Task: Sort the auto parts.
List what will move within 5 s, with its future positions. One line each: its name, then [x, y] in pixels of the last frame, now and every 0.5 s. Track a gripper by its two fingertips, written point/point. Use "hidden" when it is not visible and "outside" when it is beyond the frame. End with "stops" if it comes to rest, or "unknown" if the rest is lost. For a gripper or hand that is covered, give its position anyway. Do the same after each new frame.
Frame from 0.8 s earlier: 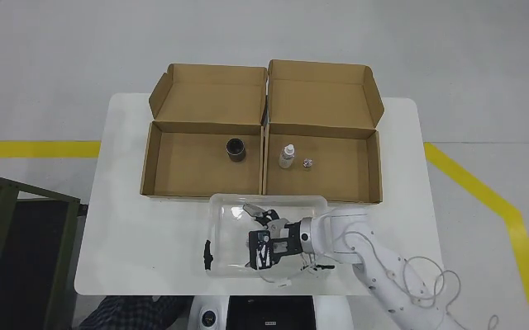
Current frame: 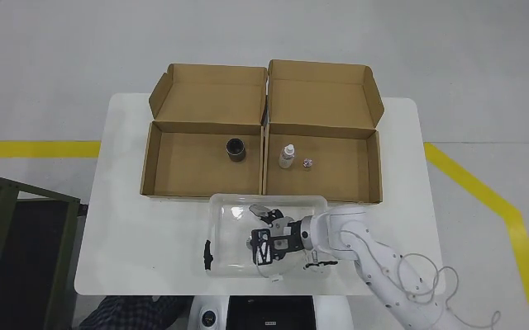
silver metal bushing: [253, 243] [253, 243] [253, 241] [251, 233] [239, 204] [249, 170] [252, 167] [238, 175] stops
robot's right gripper: [255, 261]/[252, 207] [258, 262]/[255, 214] [253, 256]/[250, 222] [248, 238]/[247, 225] [233, 209]/[237, 195] [242, 169]/[252, 155] [249, 164]/[259, 150] [227, 186]/[231, 172] [228, 177]/[230, 164] [232, 173]/[234, 161] [231, 177]/[233, 159]

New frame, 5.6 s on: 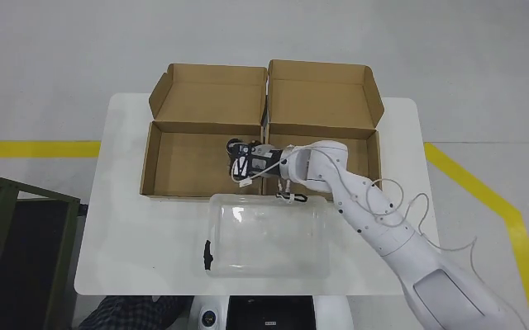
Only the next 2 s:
robot's right gripper: [229, 167]/[232, 146] [241, 155]/[251, 125] [286, 170]/[328, 120] [346, 191]/[406, 163] [352, 197]/[414, 170]

